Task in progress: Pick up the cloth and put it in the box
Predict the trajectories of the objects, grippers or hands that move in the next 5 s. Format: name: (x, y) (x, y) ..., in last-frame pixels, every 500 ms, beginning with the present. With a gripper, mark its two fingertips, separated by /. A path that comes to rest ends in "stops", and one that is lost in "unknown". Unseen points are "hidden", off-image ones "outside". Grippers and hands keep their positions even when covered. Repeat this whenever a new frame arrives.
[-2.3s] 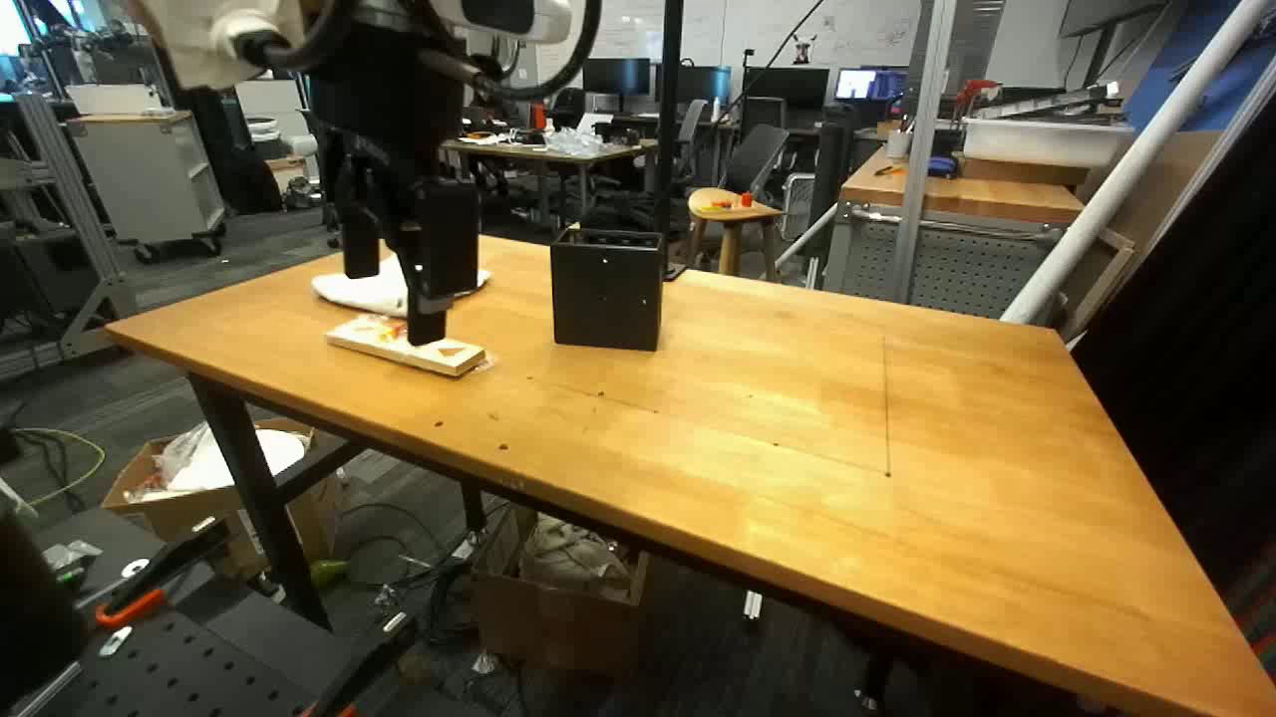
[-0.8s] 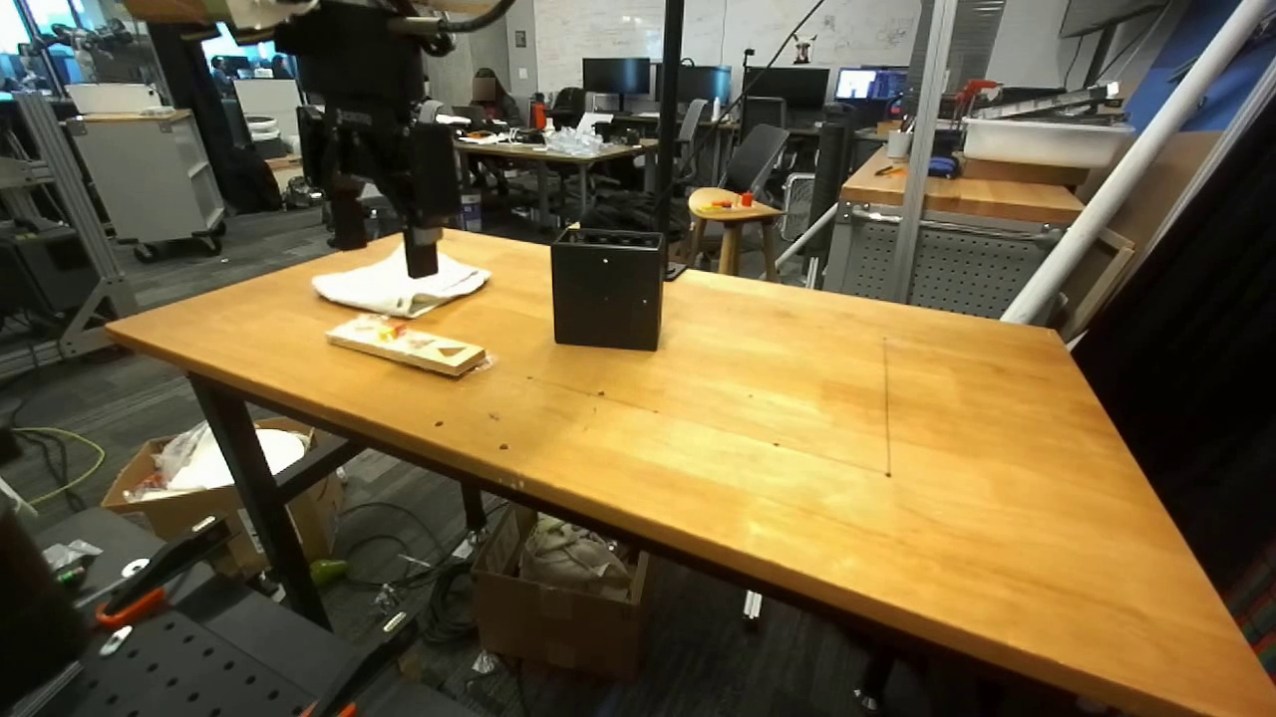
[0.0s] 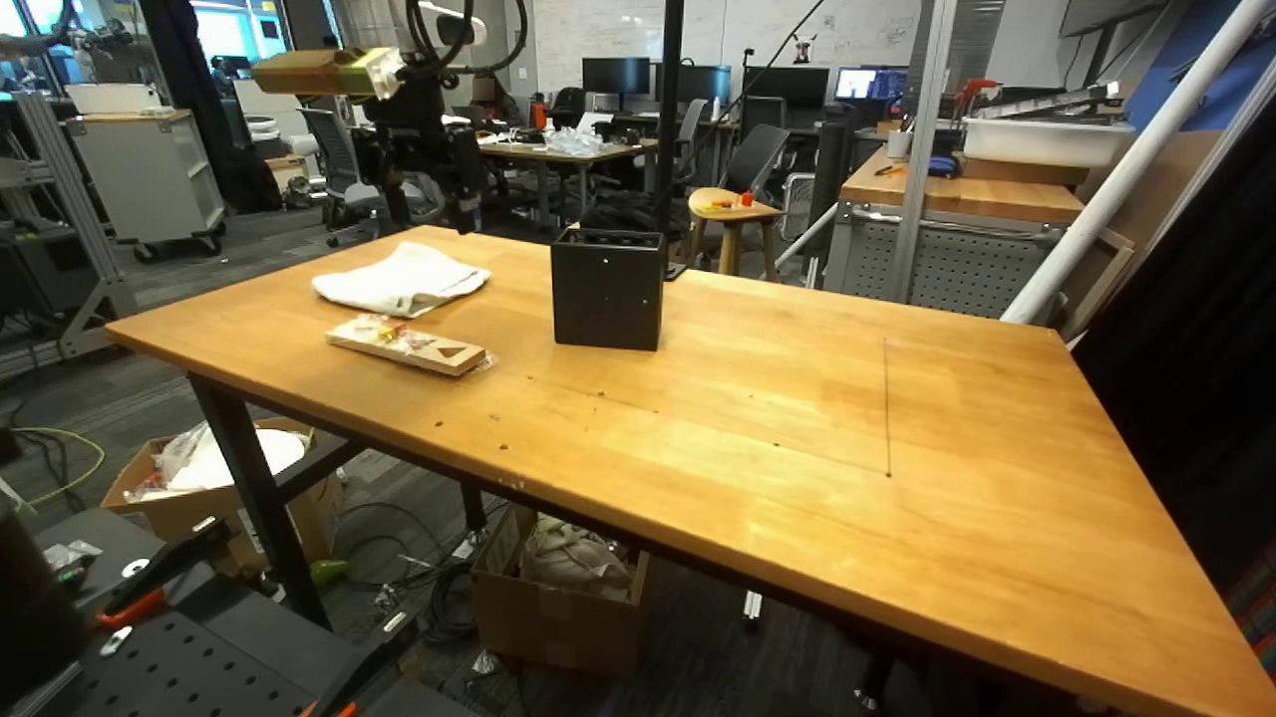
white cloth: (403, 283) (403, 283) (403, 283) (403, 283) (401, 285) (390, 289) (390, 288) (402, 272) (436, 228) (470, 184) (562, 158)
gripper: (466, 233)/(405, 226) (476, 227)/(420, 229) (470, 241)/(418, 241) (453, 272)/(406, 266) (433, 293)/(389, 283) (419, 308)/(386, 300) (403, 307)/(395, 305) (410, 304)/(409, 303) (431, 257)/(430, 257) (479, 190)/(478, 190) (576, 159)/(574, 159)

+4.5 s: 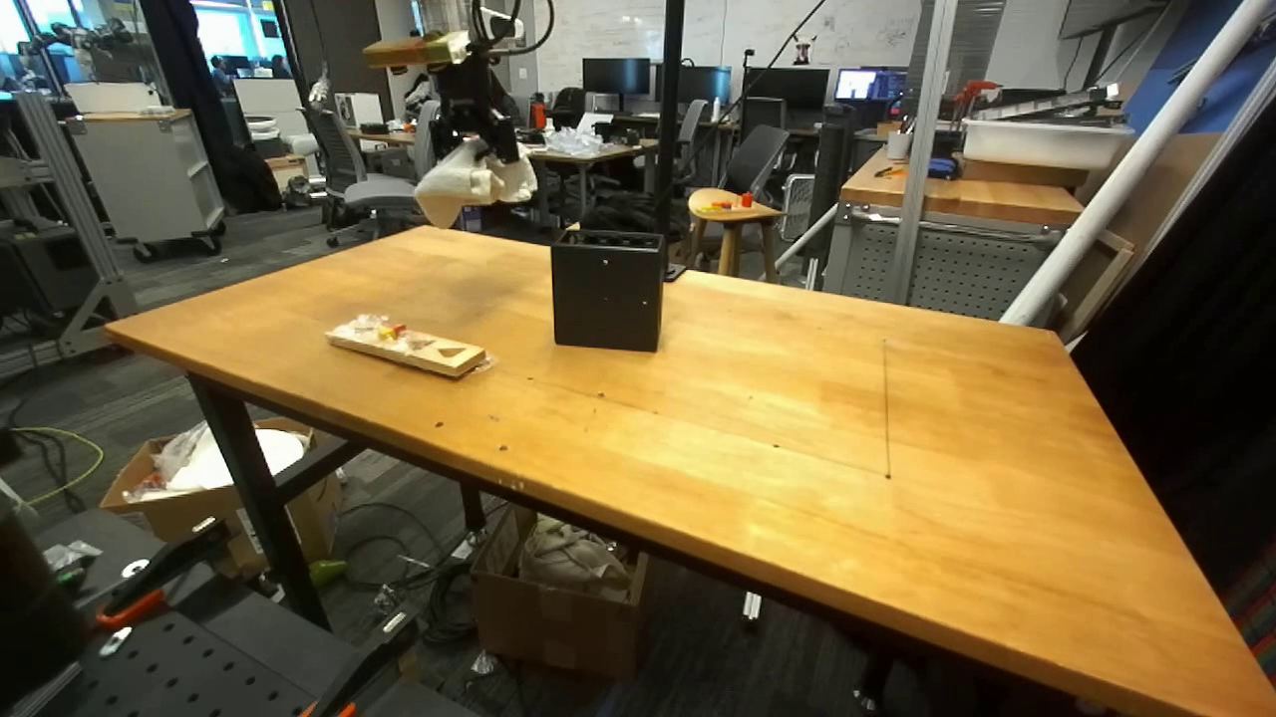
white cloth: (473, 181) (569, 156) (627, 182) (632, 218) (628, 230) (624, 235) (625, 235) (632, 232) stops
black box: (606, 291) (606, 291) (606, 291) (606, 291) (607, 290) (608, 289) (609, 289) (619, 290) (629, 290) stops
gripper: (485, 187)/(484, 187) (582, 159)/(581, 159) (638, 189)/(636, 189) (634, 236)/(632, 236) (608, 264)/(606, 264) (601, 270)/(599, 270) (596, 273)/(594, 273) (615, 277)/(587, 270) (635, 267)/(595, 261) (629, 238)/(602, 235) (619, 233)/(600, 232)

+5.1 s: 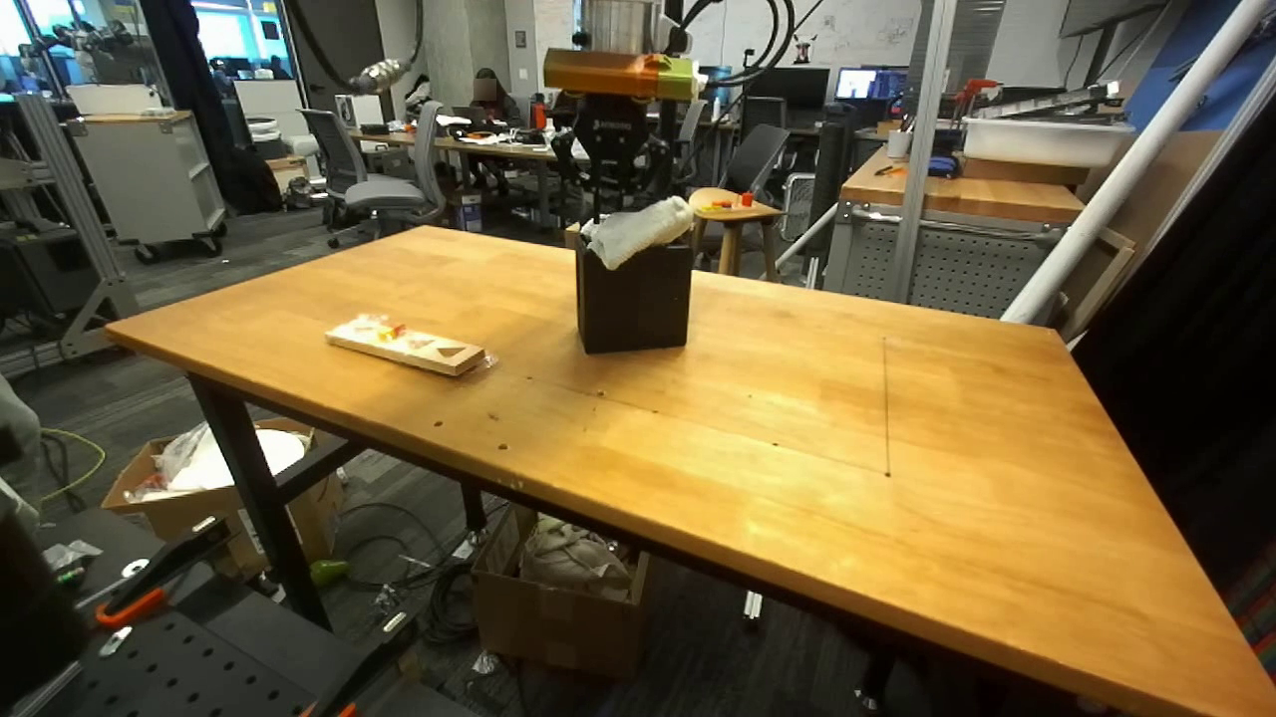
gripper: (619, 226)/(599, 225) (633, 191)/(597, 193) (624, 177)/(623, 177) (626, 187)/(623, 187) (621, 225)/(618, 226) (621, 248)/(618, 248) (621, 281)/(619, 281) (619, 290)/(616, 290) (620, 272)/(618, 272) (626, 223)/(624, 223) (624, 162)/(622, 163)

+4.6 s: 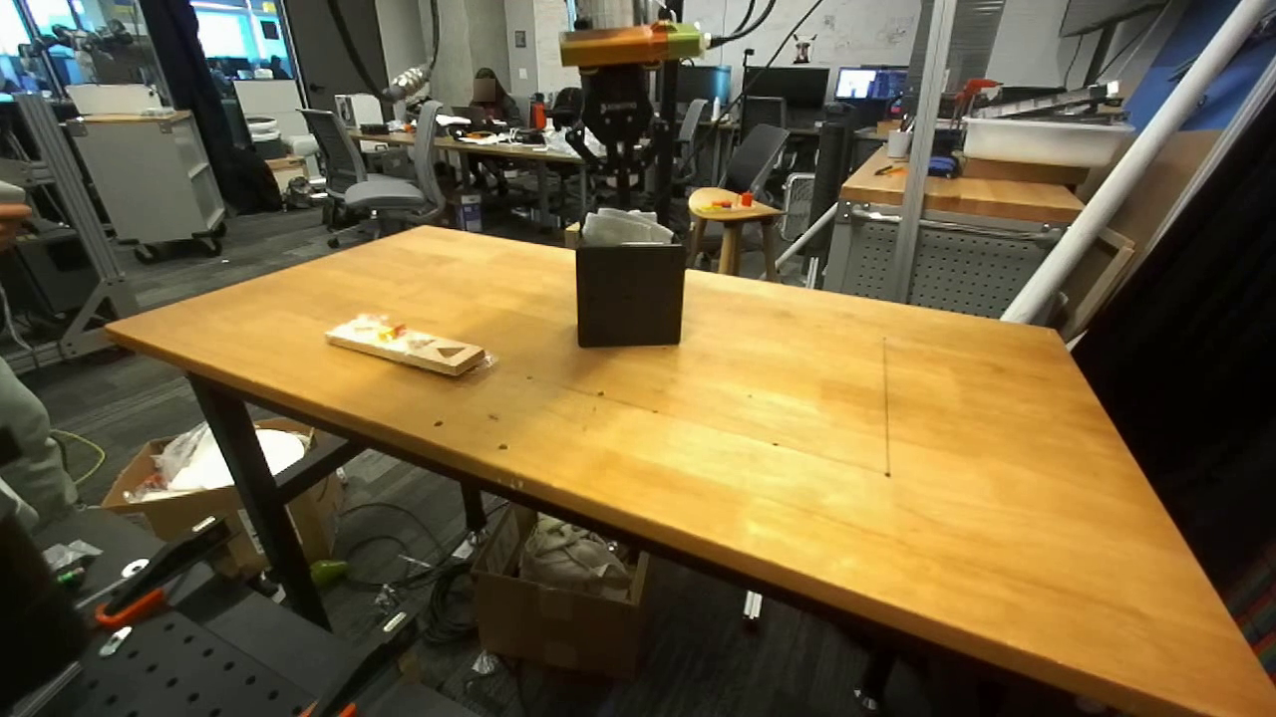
gripper: (627, 209)/(625, 209) (624, 159)/(622, 159) (627, 188)/(625, 189) (636, 209)/(634, 209) (639, 229)/(636, 230) (637, 230)/(635, 230) (633, 231)/(630, 231) (625, 243)/(622, 243) (619, 260)/(617, 260) (615, 276)/(613, 275) (623, 288)/(621, 287)

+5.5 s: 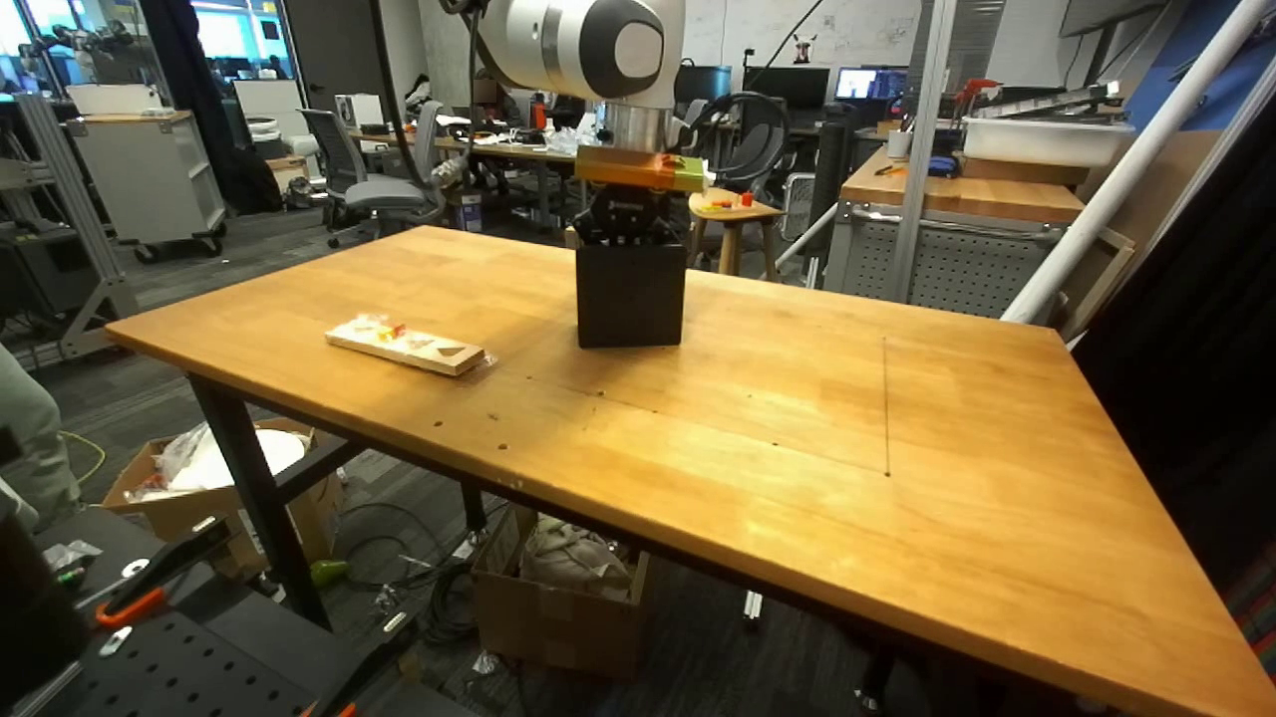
gripper: (618, 291)/(615, 291) (618, 270)/(615, 270) (620, 241)/(617, 241) (620, 232)/(618, 232) (624, 238)/(622, 238) (626, 254)/(623, 255) (626, 281)/(624, 281) (626, 300)/(624, 300) (619, 306)/(617, 306) (619, 305)/(616, 305) (625, 273)/(622, 273)

